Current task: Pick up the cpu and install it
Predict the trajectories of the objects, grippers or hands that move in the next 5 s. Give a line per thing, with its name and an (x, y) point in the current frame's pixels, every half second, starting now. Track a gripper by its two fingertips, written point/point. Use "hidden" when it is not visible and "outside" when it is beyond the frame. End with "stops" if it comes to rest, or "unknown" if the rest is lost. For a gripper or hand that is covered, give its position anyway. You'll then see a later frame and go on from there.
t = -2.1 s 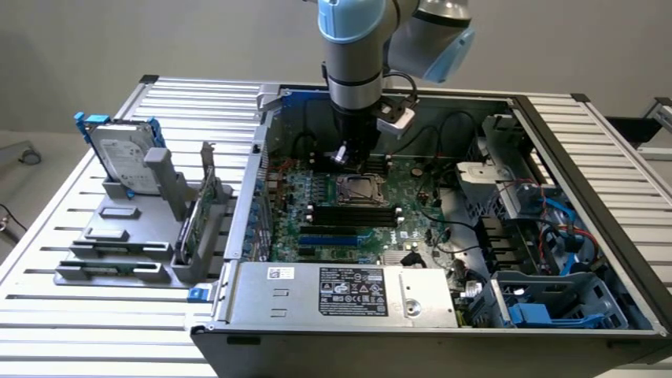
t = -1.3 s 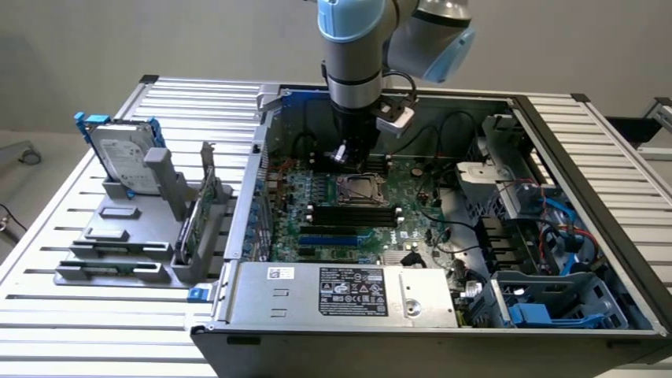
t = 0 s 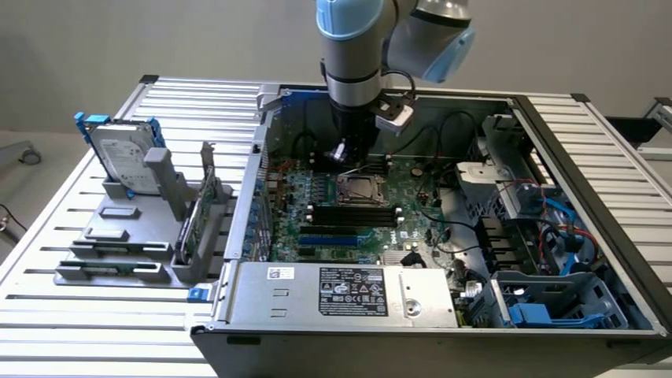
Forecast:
gripper: (360, 169)/(361, 168) (356, 164)/(356, 164) (347, 163)/(347, 163) (344, 164)/(344, 163) (342, 164)/(342, 164) (341, 165)/(341, 164) (341, 165)/(341, 165) (342, 166)/(342, 165) (344, 167)/(344, 166) stops

